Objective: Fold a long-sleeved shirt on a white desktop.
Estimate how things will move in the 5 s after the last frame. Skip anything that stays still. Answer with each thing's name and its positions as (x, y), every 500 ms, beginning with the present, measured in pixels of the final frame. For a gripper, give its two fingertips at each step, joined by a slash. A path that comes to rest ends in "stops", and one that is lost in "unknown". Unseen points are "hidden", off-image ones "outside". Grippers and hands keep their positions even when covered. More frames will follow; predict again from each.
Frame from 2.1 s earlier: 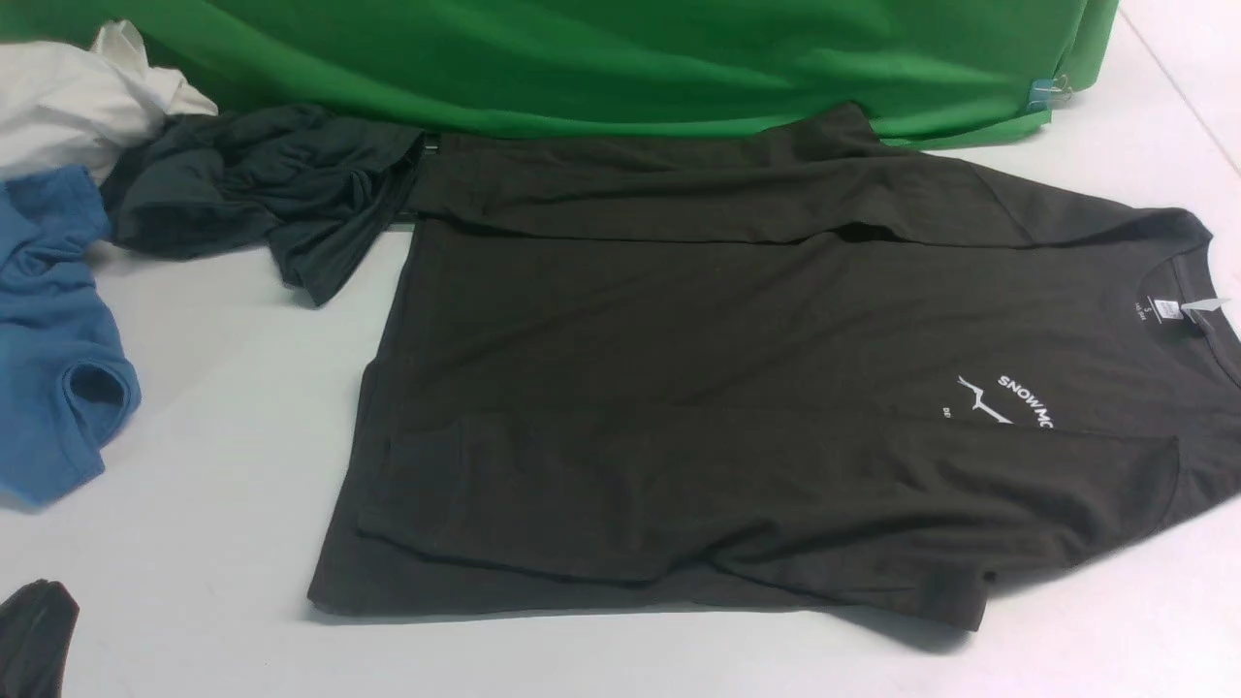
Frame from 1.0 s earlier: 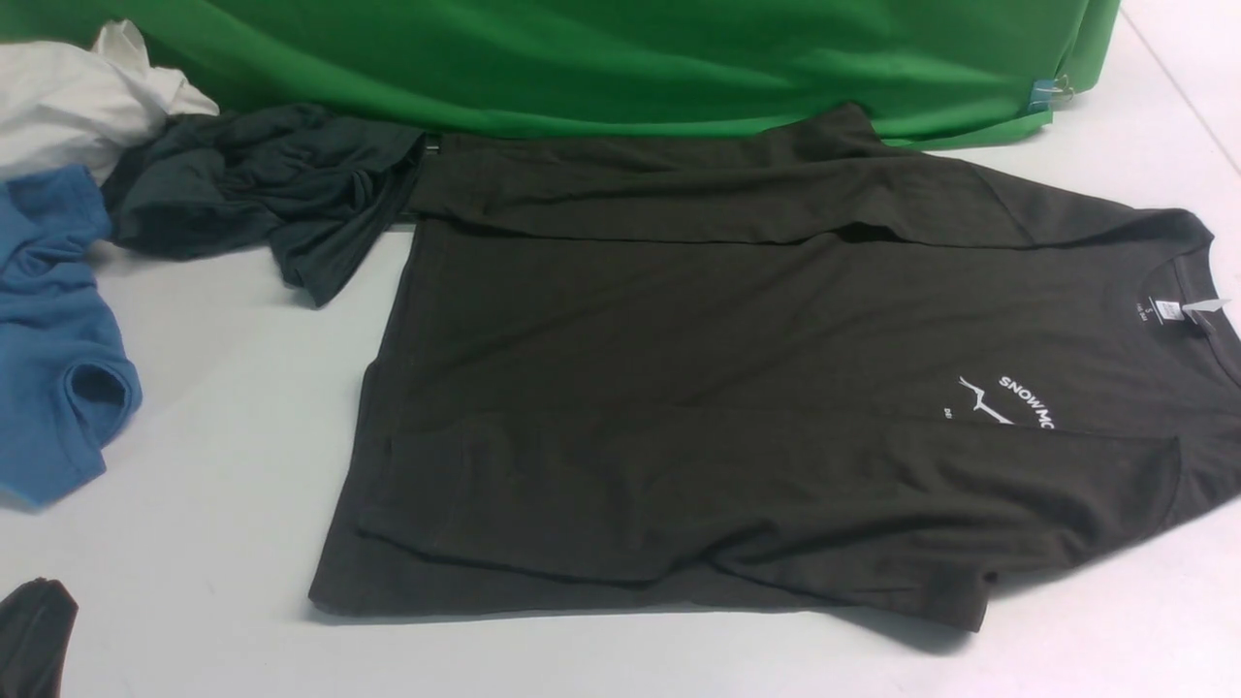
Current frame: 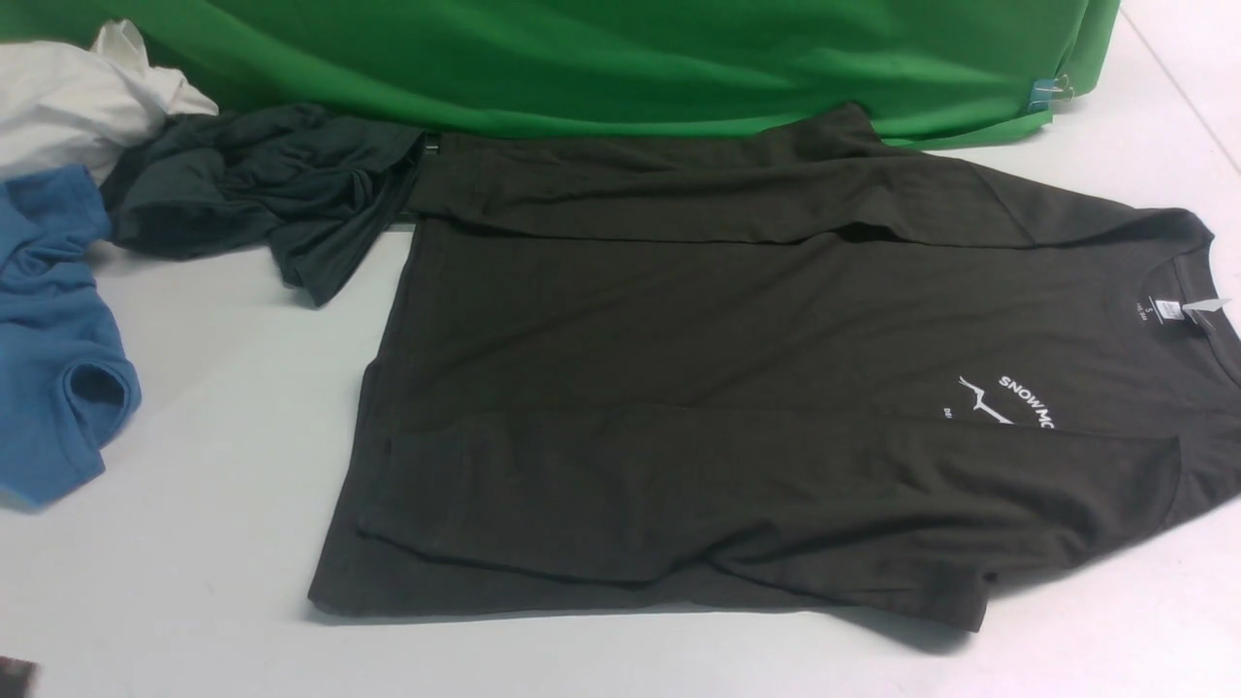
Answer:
robot's left gripper: outside outside outside (187, 190)/(191, 189) (303, 479)/(344, 465) (350, 537)/(421, 510) (375, 515)/(414, 499) (400, 508)/(406, 506) (400, 344)/(406, 342) (498, 115)/(504, 118) (414, 303)/(419, 304)
robot's right gripper: outside outside outside (1163, 134)/(1208, 134) (1007, 291)/(1047, 282) (1007, 292)/(1047, 280) (1007, 292)/(1047, 280) (1008, 296)/(1048, 285) (1010, 317)/(1049, 305) (1006, 303)/(1046, 291) (1008, 313)/(1048, 301)

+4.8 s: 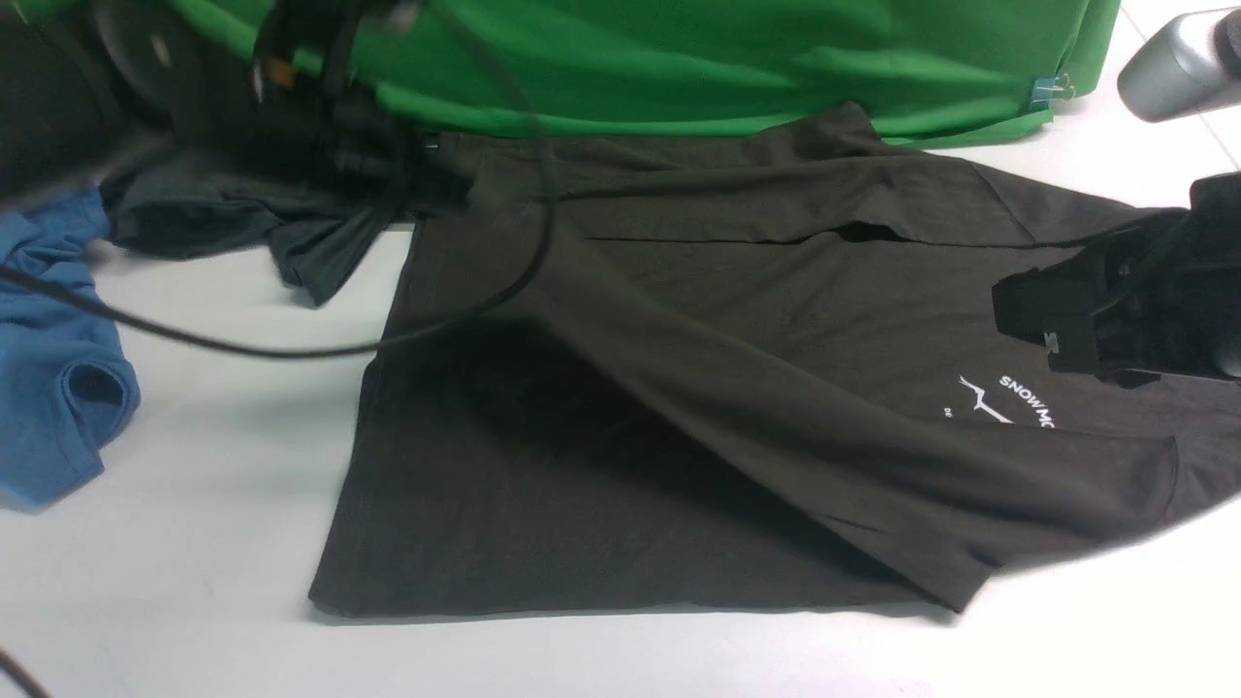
robot's left gripper: (429, 184)/(434, 186) (405, 332)/(427, 332) (350, 151)/(430, 111) (403, 213)/(457, 174) (412, 199)/(446, 167) (421, 192)/(424, 189) (415, 83)/(418, 81) (436, 245)/(440, 244) (404, 301)/(430, 297) (306, 237)/(406, 229) (287, 605)/(378, 579)
robot's right gripper: (1006, 302)/(1046, 290) (1009, 321)/(1049, 310) (976, 291)/(1014, 274) (916, 149)/(955, 135) (916, 143)/(955, 130) (915, 143)/(955, 132) (916, 162)/(956, 154) (920, 191)/(959, 180) (932, 189)/(970, 175) (950, 239)/(988, 222) (949, 245)/(987, 228)

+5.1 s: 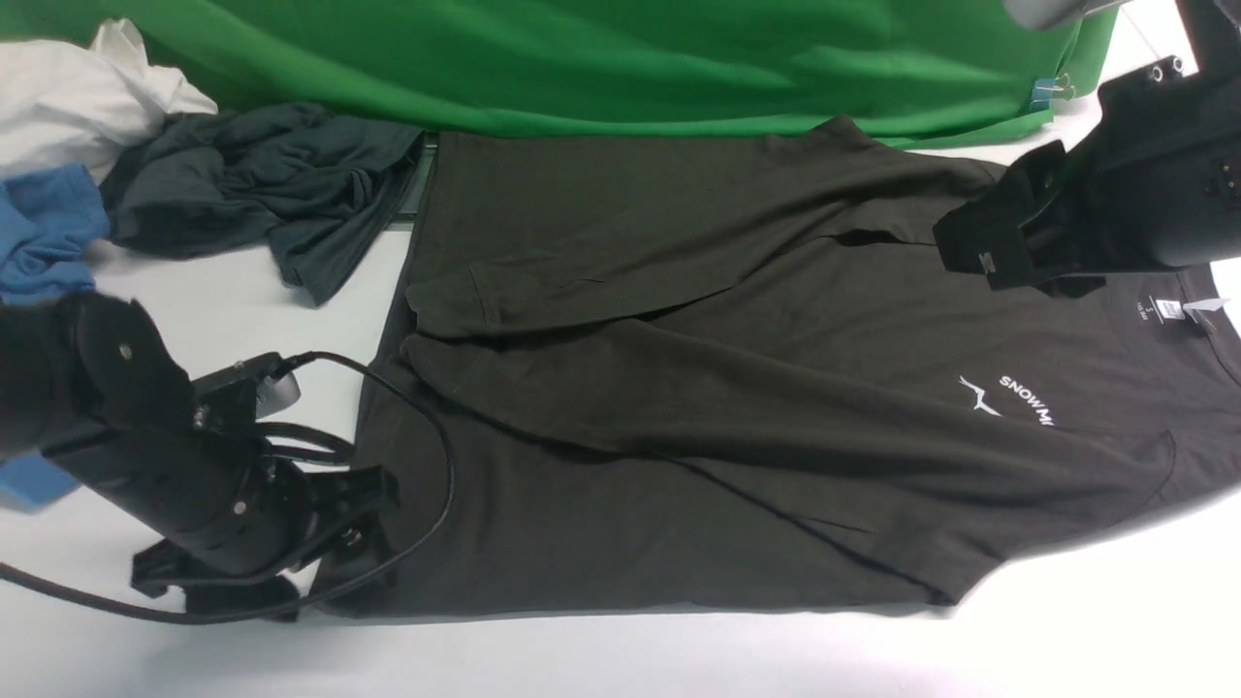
black long-sleeved shirt: (762, 372) (766, 372) (766, 372) (766, 372) (771, 389) (793, 453) (802, 486) (815, 443) (828, 401) (834, 384) (834, 384)
robot's left gripper: (299, 605)/(386, 576) (348, 586)/(390, 574) (362, 590)/(366, 588) (362, 587)/(366, 586) (351, 571)/(356, 570) (296, 638)/(301, 637) (279, 582)/(285, 581) (376, 221)/(380, 220) (450, 230)/(485, 223) (307, 106)/(402, 96) (365, 364)/(451, 330)
robot's right gripper: (948, 241)/(986, 224) (965, 383)/(994, 354) (992, 596)/(1002, 524) (939, 614)/(945, 546) (961, 617)/(962, 610) outside (1133, 651)/(1135, 642) (1050, 287)/(1053, 281) (923, 303)/(951, 274) (1026, 12)/outside (1070, 177)/(1168, 174)

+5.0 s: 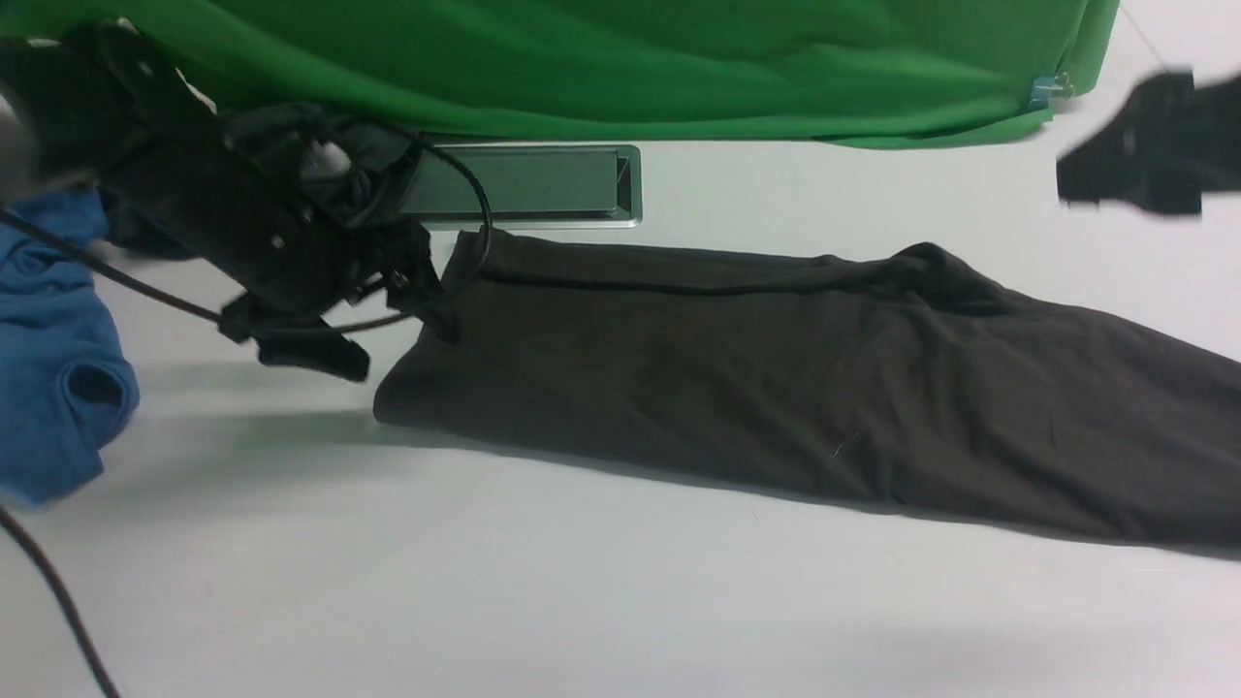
black long-sleeved shirt: (834, 384) (834, 384) (821, 398) (799, 406) (808, 411) (951, 411) (1008, 411) (1008, 411) (1008, 411) (848, 416) (648, 423)
robot's left gripper: (365, 364)/(451, 330) (405, 415)/(461, 390) (409, 412)/(415, 410) (262, 495)/(267, 492) (341, 219)/(346, 215) (1186, 277)/(1197, 278) outside (732, 273)/(834, 285) (811, 421)/(897, 409) (776, 433)/(785, 433) (465, 435)/(474, 435)
robot's right gripper: (1070, 177)/(1168, 174) (1091, 208)/(1191, 202) (1100, 251)/(1133, 251) (1152, 209)/(1154, 208) (1144, 169)/(1147, 169) outside outside outside (1147, 286)/(1214, 255) (1042, 335)/(1117, 304) (877, 425)/(937, 387)

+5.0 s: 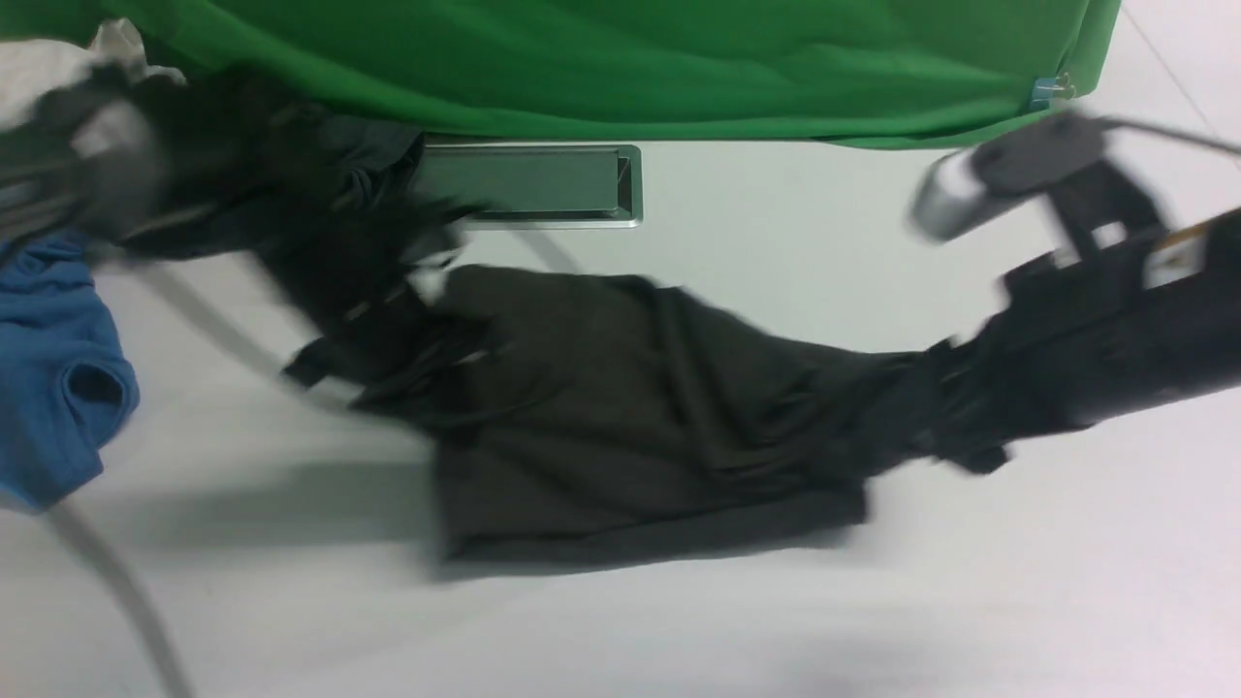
black long-sleeved shirt: (648, 423) (497, 410) (501, 403) (505, 403) (508, 403) (510, 403) (511, 403) (519, 400) (531, 396) (541, 398) (555, 398)
robot's left gripper: (465, 435)/(474, 435) (317, 417)/(326, 416) (322, 413)/(330, 411) (322, 413)/(330, 411) (322, 412)/(330, 411) (323, 412)/(331, 411) (323, 411)/(332, 410) (323, 411)/(331, 410) (328, 425)/(336, 424) (328, 426)/(337, 425) (334, 436)/(343, 434)
robot's right gripper: (877, 425)/(937, 387) (571, 474)/(591, 397) (523, 483)/(535, 429) (629, 357)/(630, 355) (514, 497)/(527, 433) (581, 463)/(585, 443) (579, 418)/(580, 414) (716, 268)/(718, 265) (777, 238)/(810, 209) (706, 417)/(738, 391) (786, 461)/(812, 444)

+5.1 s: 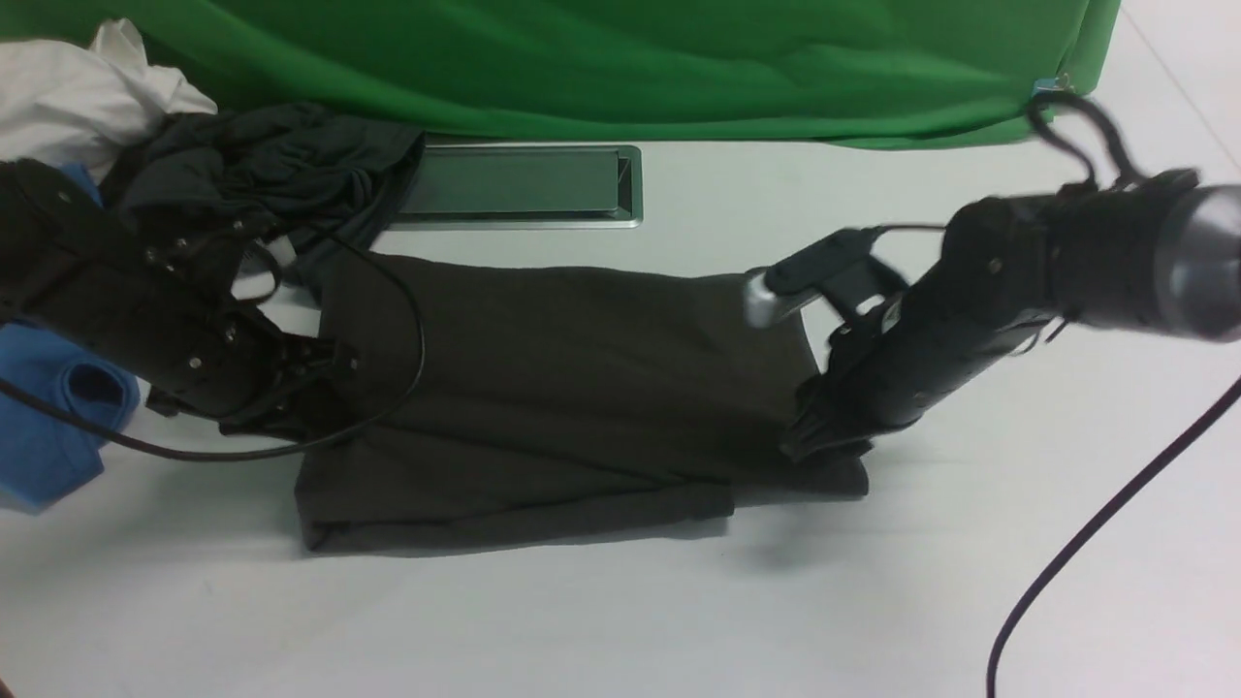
black long-sleeved shirt: (558, 397) (558, 397) (574, 395) (604, 386) (641, 374) (671, 364) (671, 364) (696, 354) stops
robot's left gripper: (331, 430)/(344, 428) (235, 342)/(328, 326) (88, 325)/(215, 303) (87, 328)/(213, 305) (88, 326)/(212, 304) (185, 328)/(280, 301) (392, 334)/(447, 310) (471, 265)/(507, 248) (442, 247)/(474, 240) (362, 148)/(452, 125) (215, 118)/(327, 107)
robot's right gripper: (804, 445)/(832, 426) (635, 270)/(637, 267) (585, 396)/(586, 395) (719, 368)/(721, 367) (703, 393)/(708, 390) (851, 170)/(858, 167) (860, 348)/(867, 344) (859, 337)/(867, 332) (863, 306)/(875, 300) (1055, 83)/(1100, 75) outside

